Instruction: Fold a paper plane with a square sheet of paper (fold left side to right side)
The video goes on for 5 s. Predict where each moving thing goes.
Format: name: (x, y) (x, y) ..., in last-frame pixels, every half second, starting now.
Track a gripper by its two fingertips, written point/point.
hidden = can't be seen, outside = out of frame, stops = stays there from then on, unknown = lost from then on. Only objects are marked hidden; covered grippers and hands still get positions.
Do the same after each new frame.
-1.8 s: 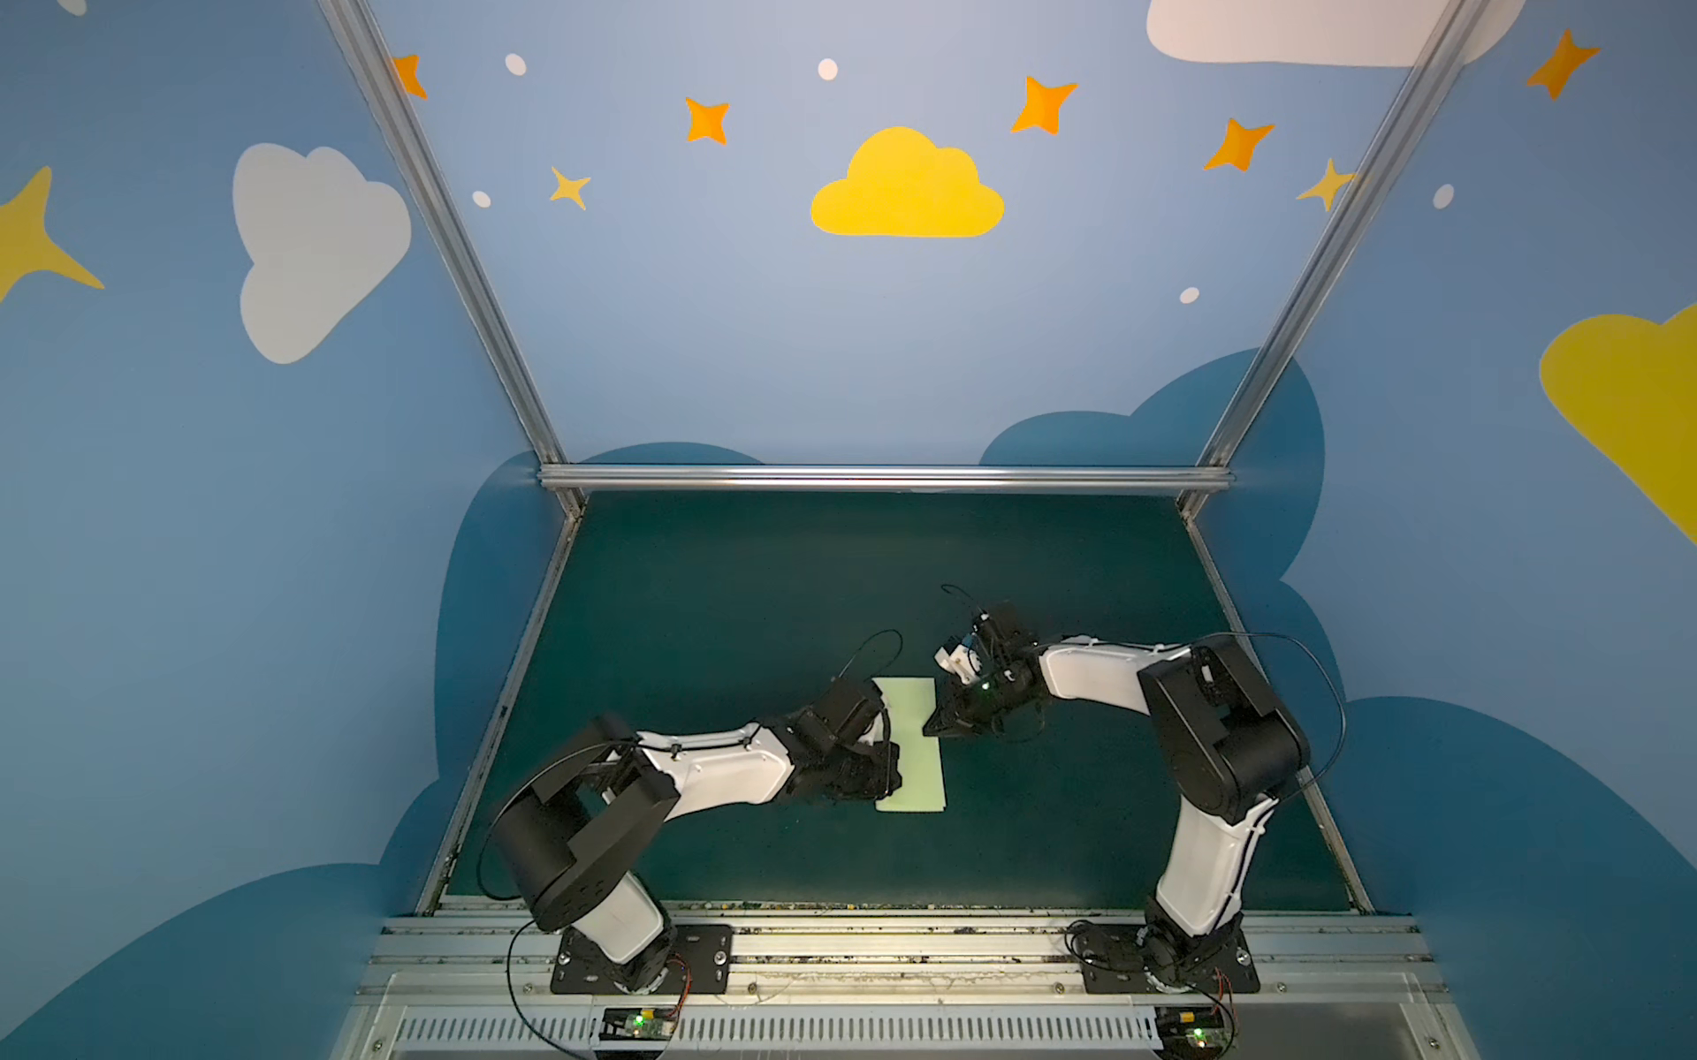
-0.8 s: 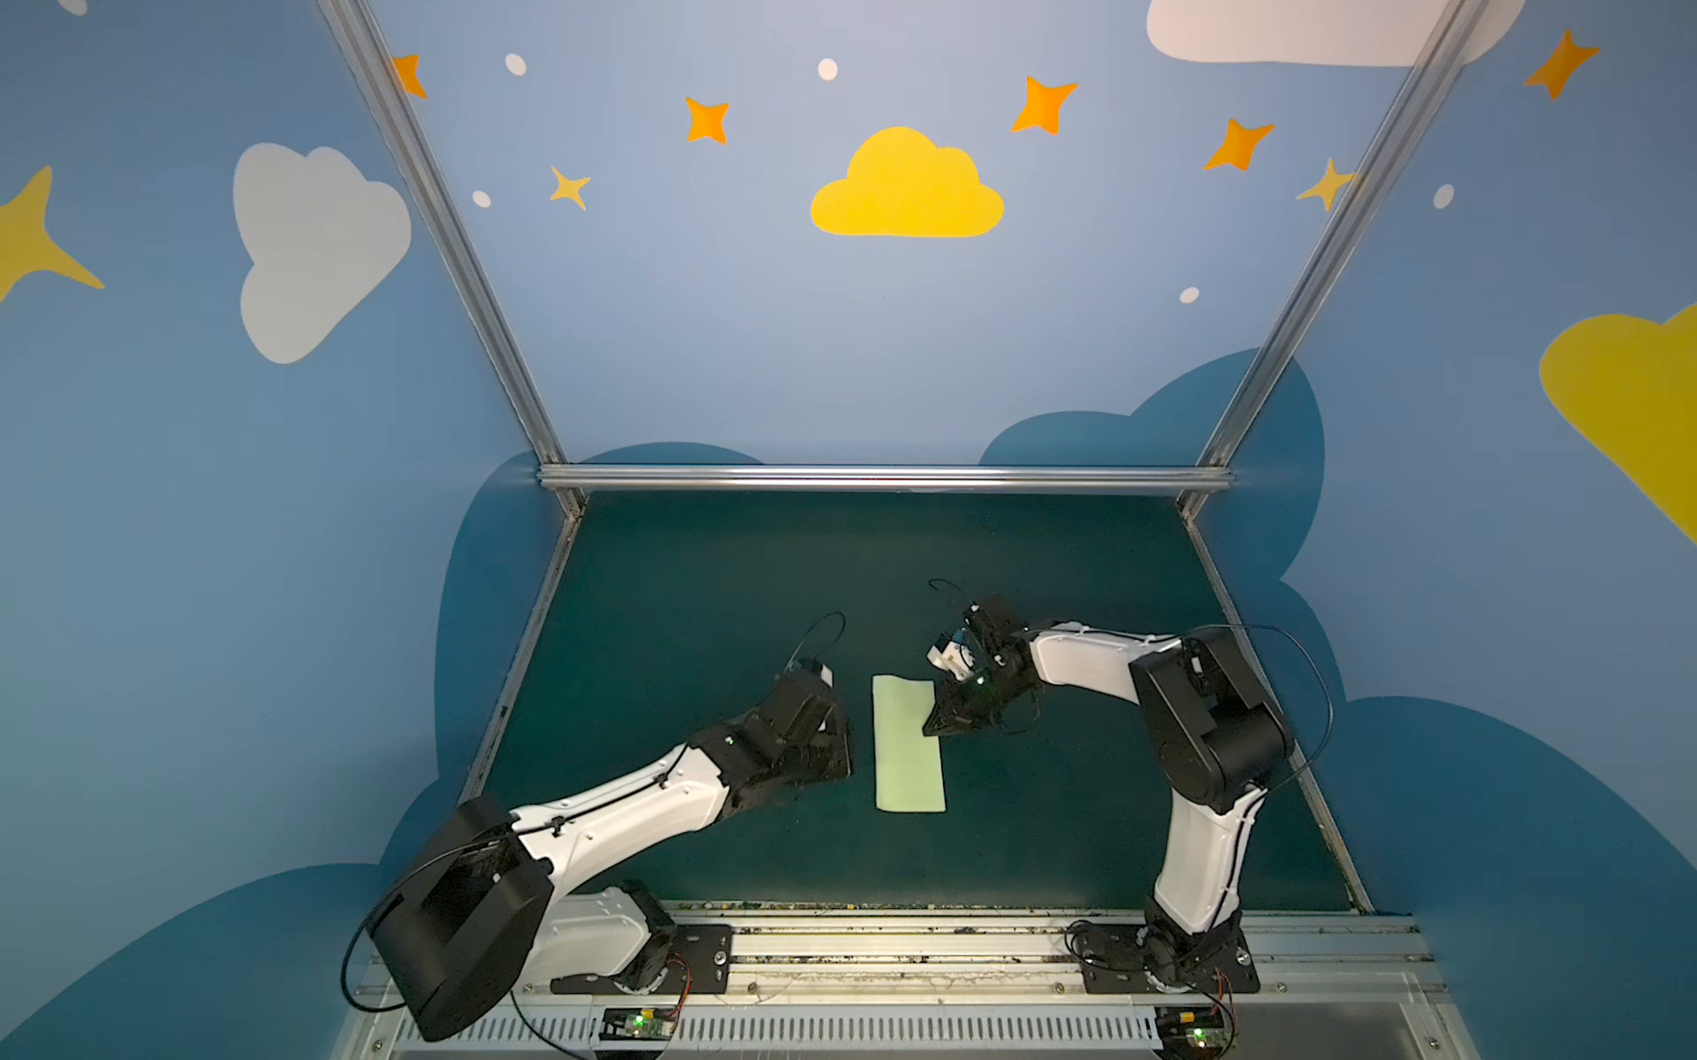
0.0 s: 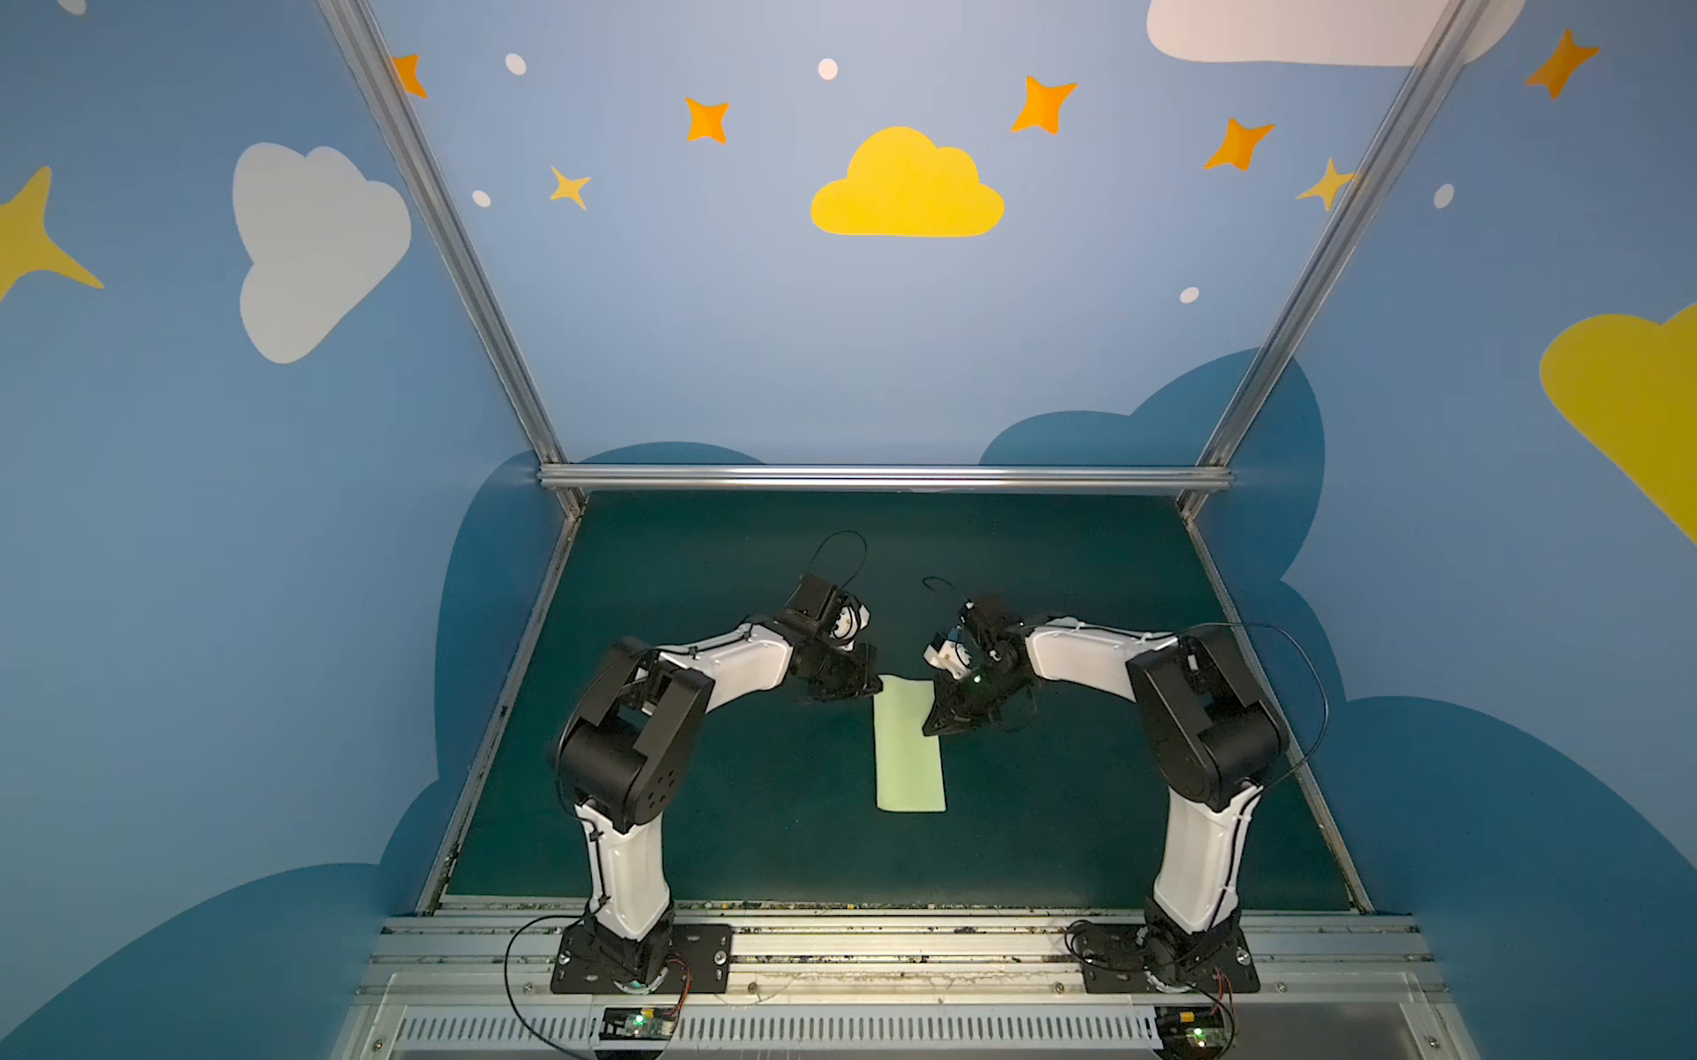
right gripper: (923, 729)/(928, 734) (923, 729)/(928, 734) (919, 720)/(925, 725) (911, 699)/(917, 704) (880, 711)/(885, 719) (870, 720)/(876, 728) (870, 744)/(875, 751) (870, 778)/(875, 786) (894, 813)/(900, 821) (906, 795)/(913, 802) (877, 766)/(882, 773)

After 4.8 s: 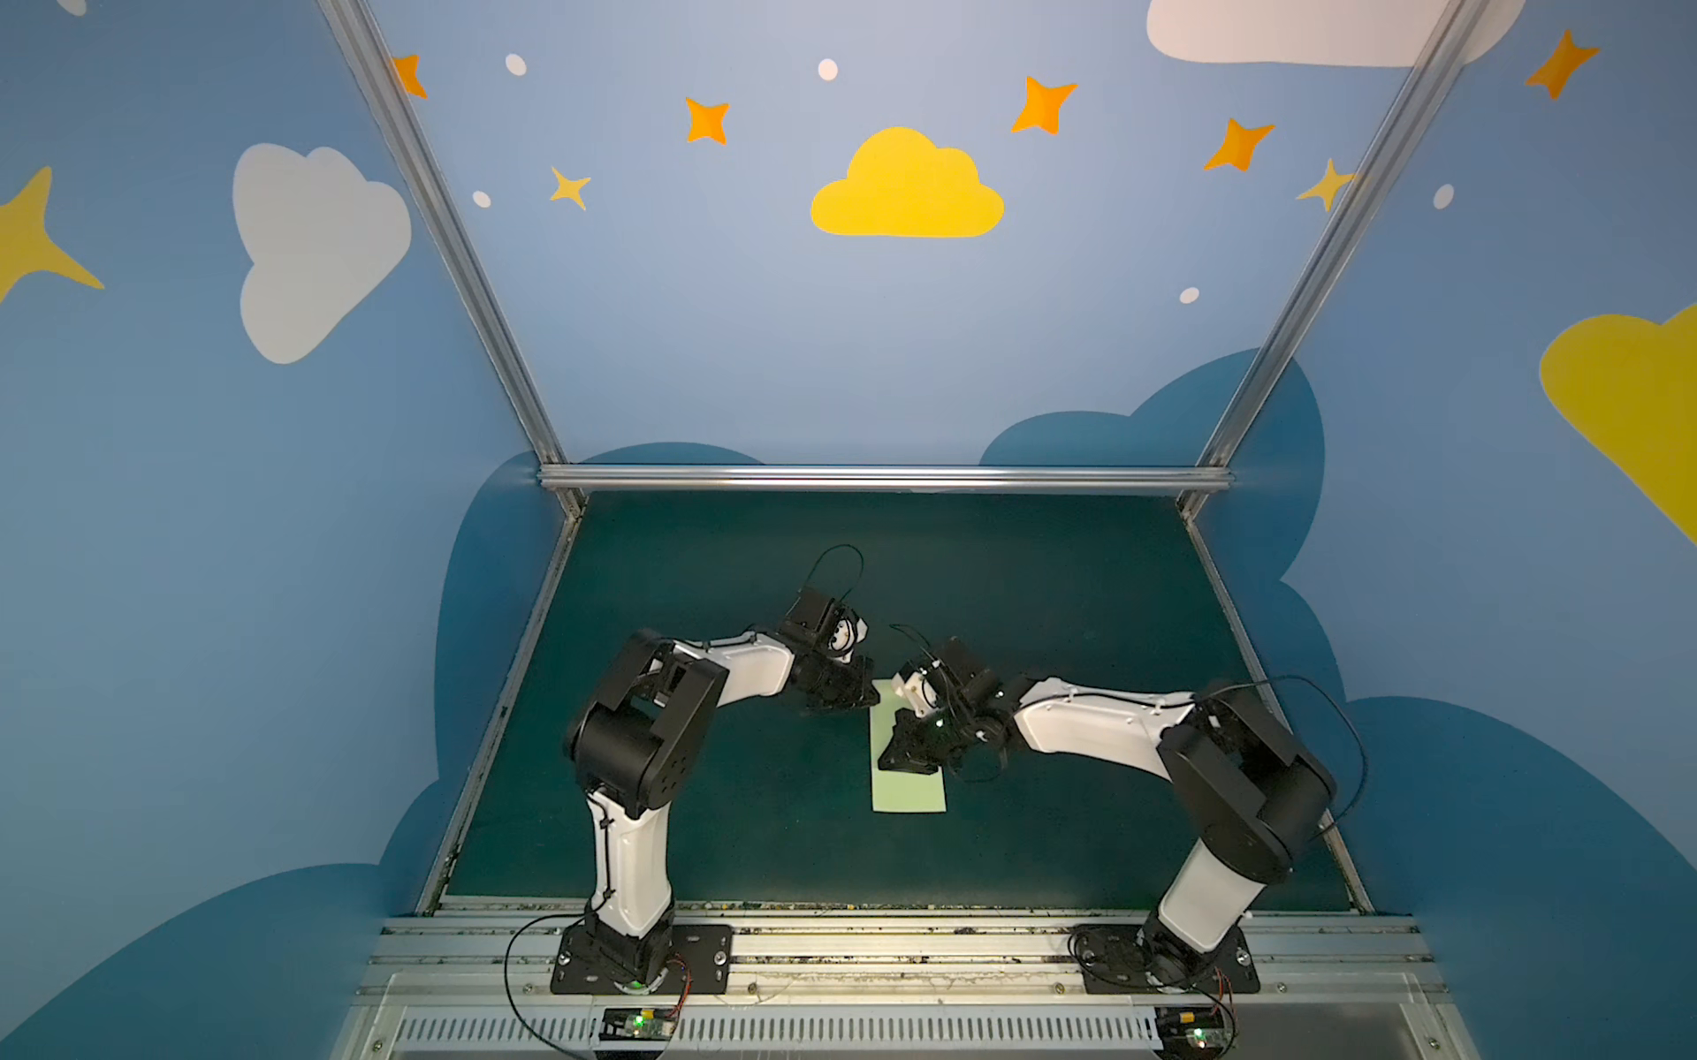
left gripper: (880, 694)/(875, 702) (878, 697)/(872, 705) (888, 729)/(883, 737) (884, 710)/(879, 718) (875, 689)/(870, 697) (851, 661)/(845, 668) (864, 677)/(857, 688) (896, 713)/(886, 729) stops
right gripper: (878, 763)/(883, 768) (875, 771)/(880, 779) (875, 771)/(880, 779) (875, 773)/(880, 779) (875, 774)/(881, 779) (877, 774)/(882, 779) (909, 778)/(917, 786) (956, 791)/(968, 802) (947, 802)/(962, 812) (931, 798)/(946, 810) (920, 793)/(935, 806)

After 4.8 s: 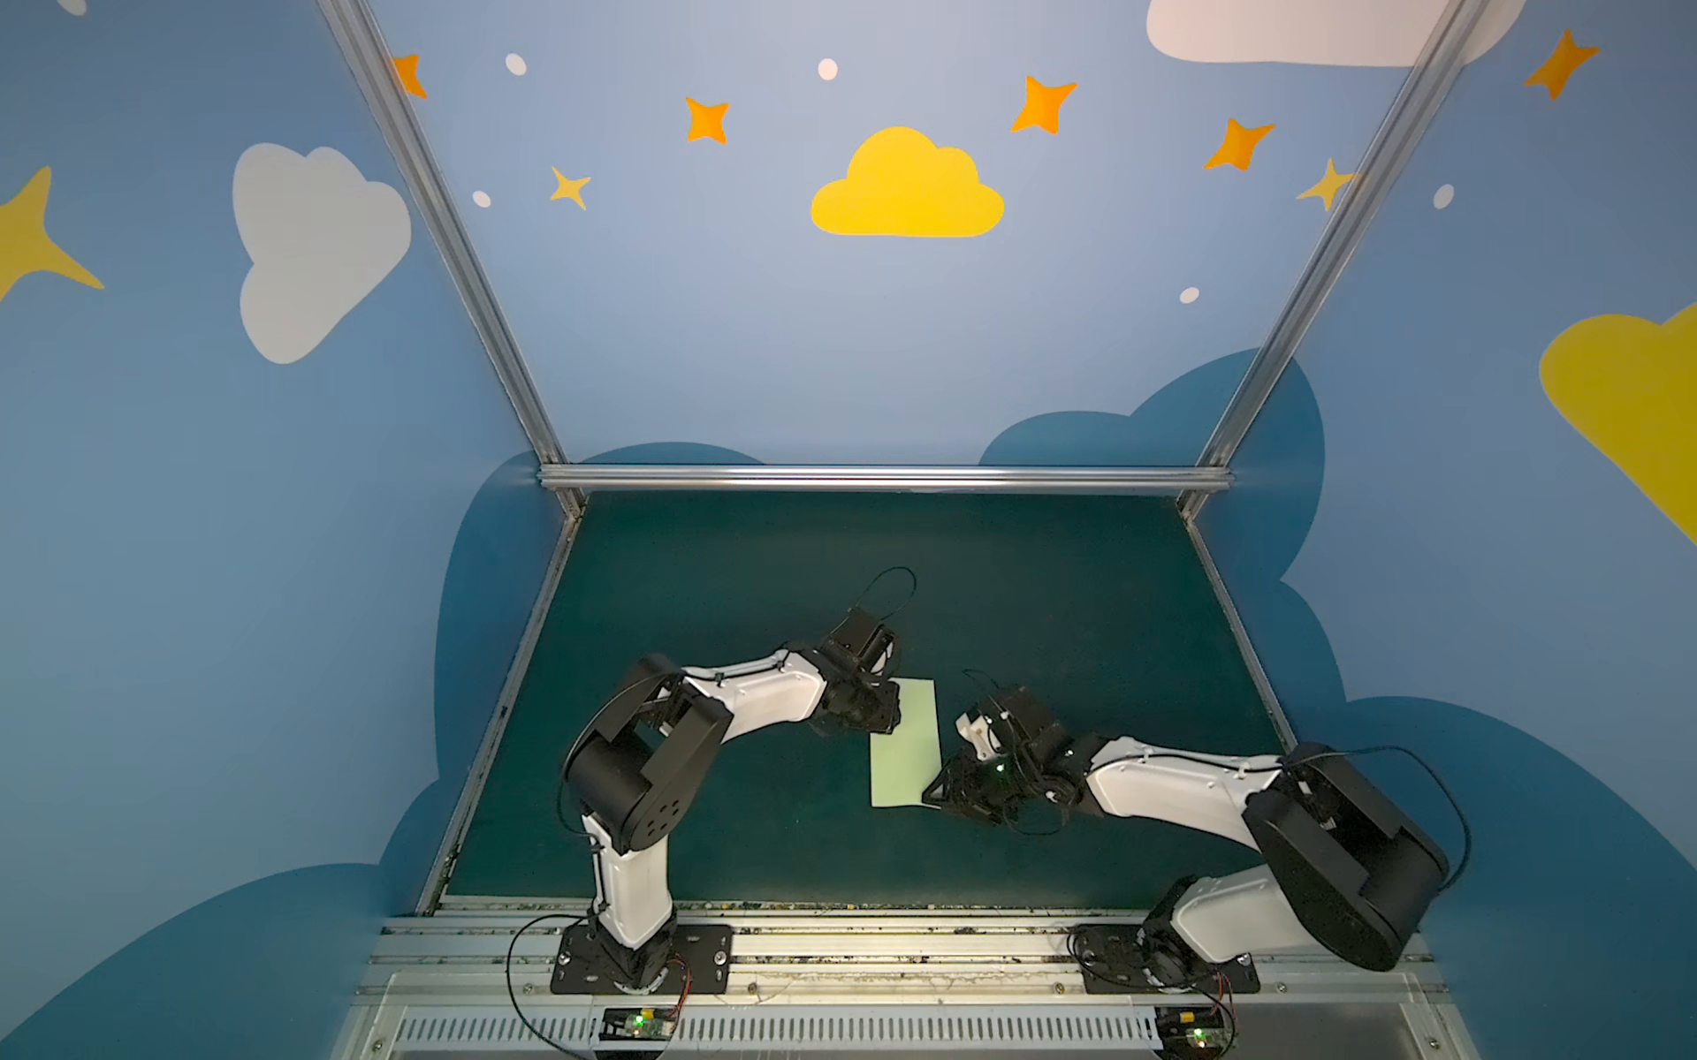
left gripper: (901, 718)/(891, 731) (901, 718)/(891, 731) (901, 718)/(891, 731) (901, 718)/(891, 731) (901, 720)/(891, 734) (901, 732)/(891, 746) (901, 721)/(890, 734) (901, 679)/(889, 693) stops

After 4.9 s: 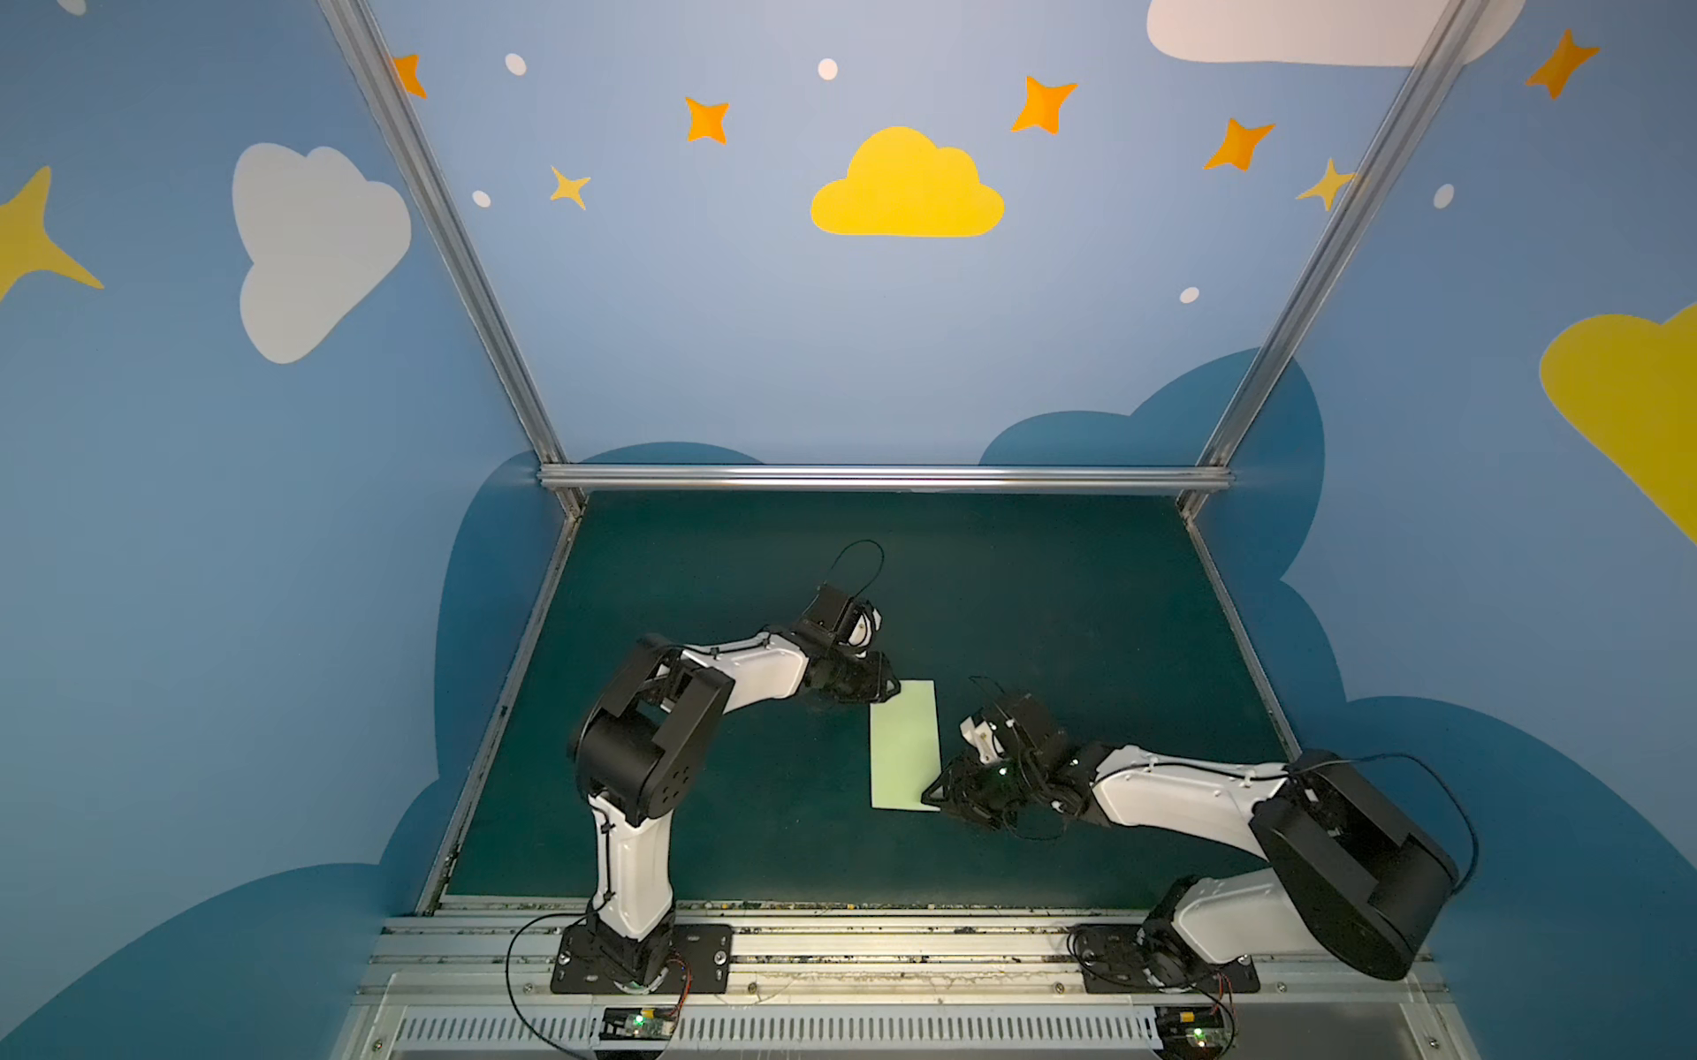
left gripper: (901, 689)/(888, 700) (901, 693)/(886, 705) (903, 718)/(888, 731) (904, 755)/(891, 768) stops

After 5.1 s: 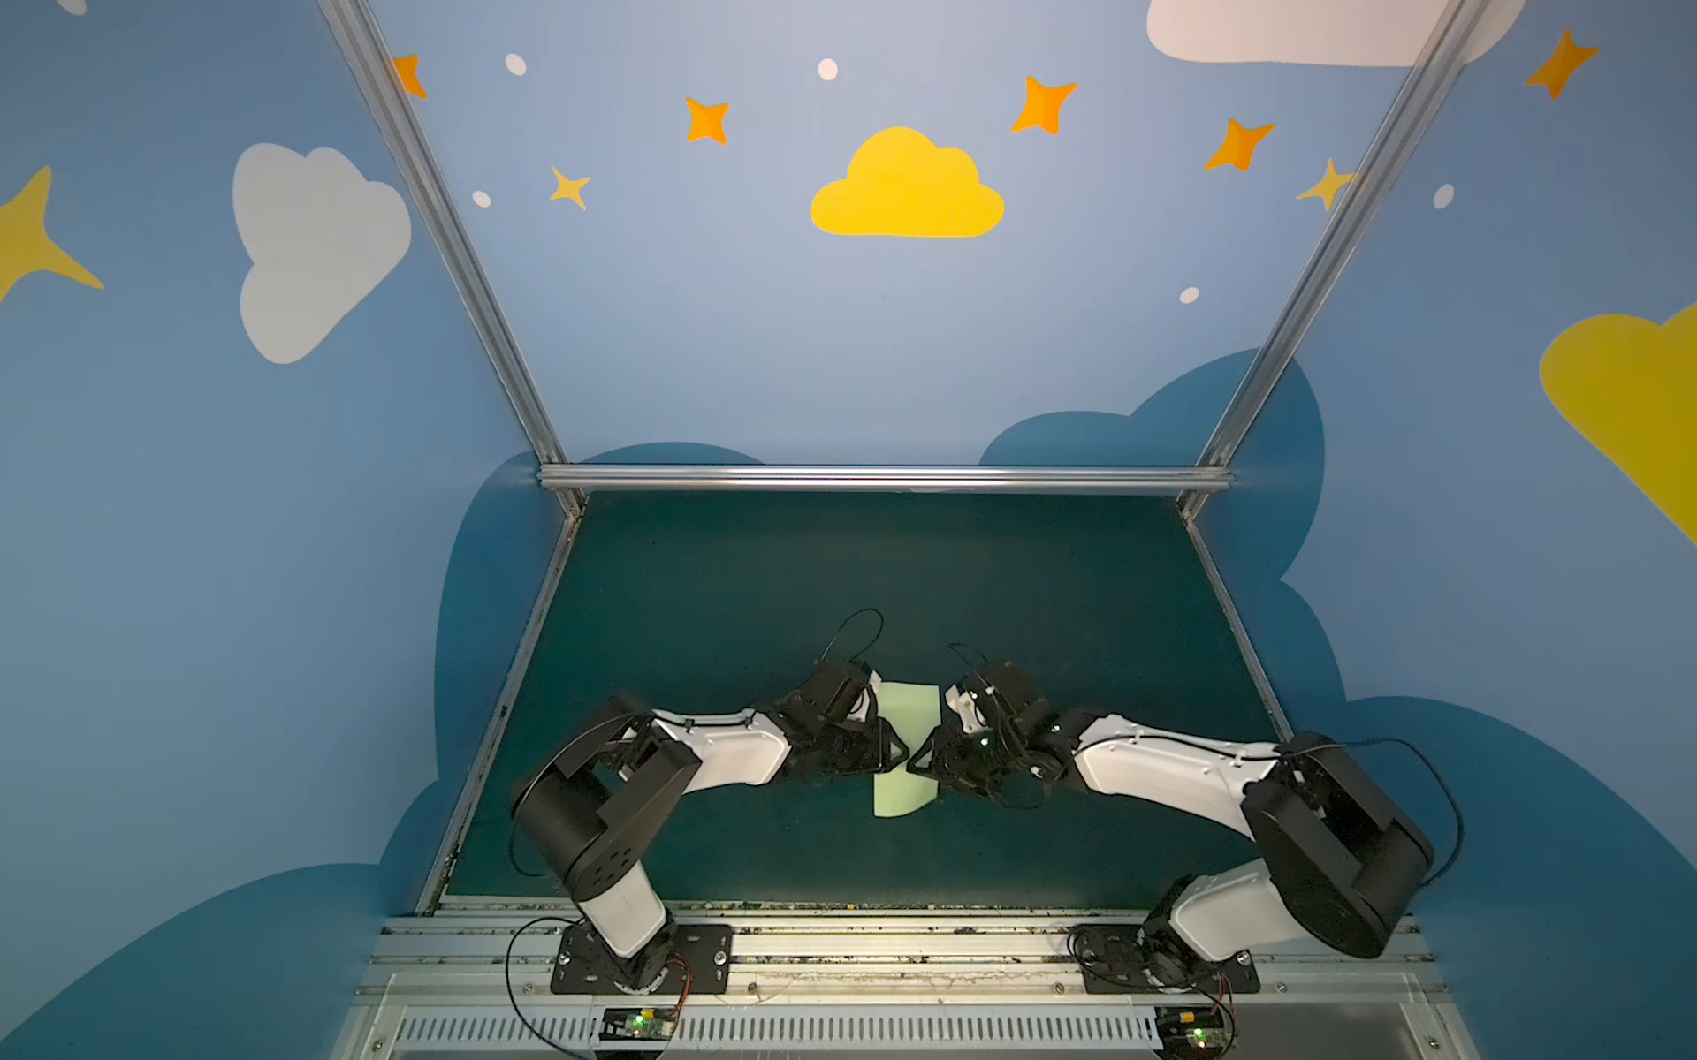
left gripper: (909, 755)/(894, 768) (909, 755)/(894, 768) (909, 755)/(894, 768) (908, 756)/(893, 770) (905, 766)/(891, 780) (910, 785)/(895, 801) (911, 761)/(897, 776) (904, 688)/(890, 699) stops
right gripper: (907, 766)/(920, 776) (915, 775)/(929, 786) (917, 803)/(930, 814) (919, 806)/(931, 816) (934, 807)/(945, 816) (937, 802)/(948, 812) (940, 799)/(951, 808) (936, 796)/(946, 806) (931, 797)/(942, 806) (922, 794)/(936, 805) (919, 784)/(932, 795)

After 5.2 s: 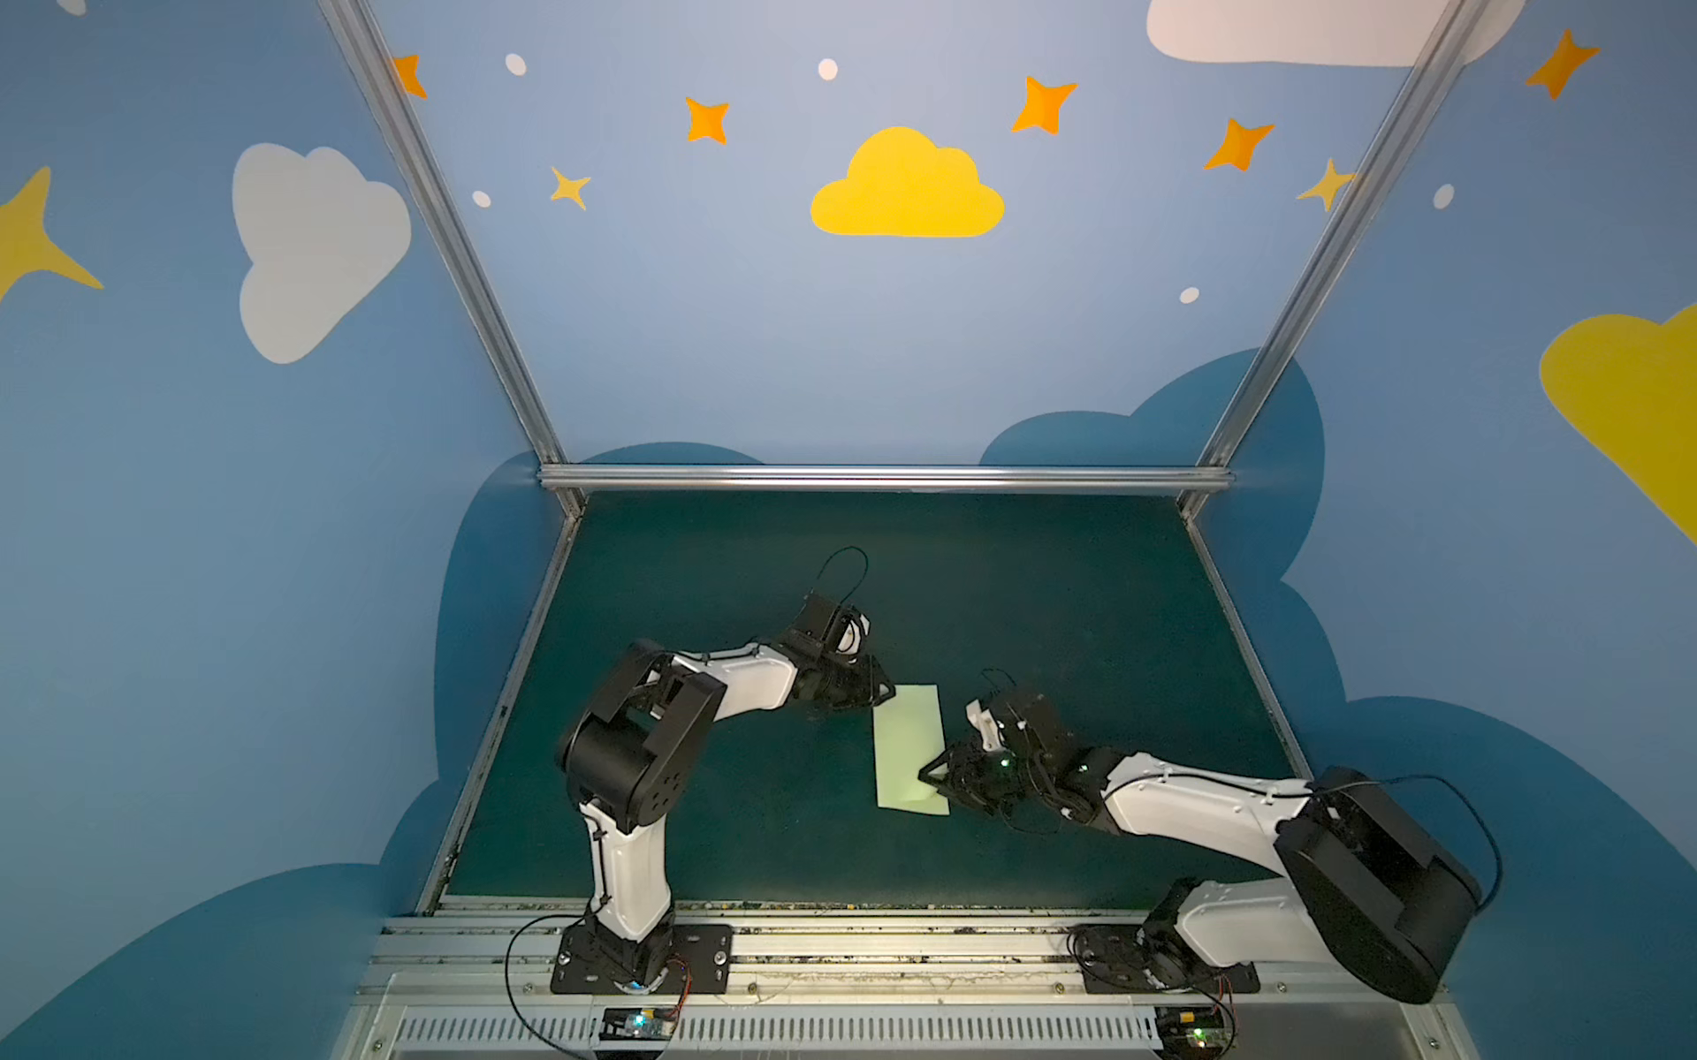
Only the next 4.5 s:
left gripper: (896, 692)/(886, 700) (896, 692)/(886, 700) (896, 692)/(886, 700) (896, 692)/(886, 700) (896, 692)/(886, 700) (896, 694)/(886, 704) (896, 696)/(886, 707) (894, 703)/(883, 712) (908, 714)/(895, 723) (910, 729)/(897, 740)
right gripper: (917, 774)/(931, 784) (914, 765)/(927, 776) (913, 757)/(927, 767) (920, 770)/(932, 781) (933, 797)/(943, 806) (928, 788)/(938, 798) (932, 793)/(942, 803) stops

